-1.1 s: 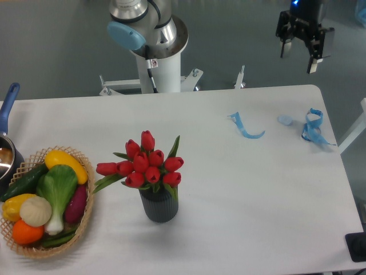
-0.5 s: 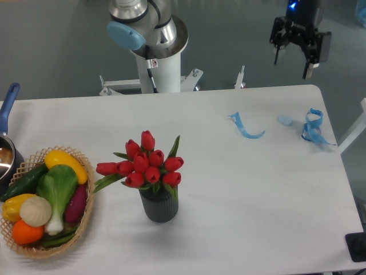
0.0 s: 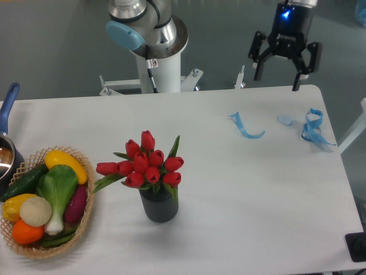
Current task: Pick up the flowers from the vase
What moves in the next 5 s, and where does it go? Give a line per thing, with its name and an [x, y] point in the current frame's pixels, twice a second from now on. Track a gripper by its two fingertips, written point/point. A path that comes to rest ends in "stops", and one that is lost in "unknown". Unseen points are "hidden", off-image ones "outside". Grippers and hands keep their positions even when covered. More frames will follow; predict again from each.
red tulip bouquet: [147, 168] [147, 168] [147, 168] [147, 168] [147, 168] [147, 168] [147, 168] [146, 168] [147, 167] [154, 148] [165, 117]
gripper: [295, 88]/[260, 79] [263, 114]/[229, 102] [226, 139]/[195, 122] [197, 163]/[171, 141] [178, 175]/[155, 151] [169, 184]/[147, 159] [158, 189]/[137, 162] [150, 188]/[137, 171] [151, 186]/[141, 174] [152, 179]/[140, 166] [152, 153]/[136, 140]

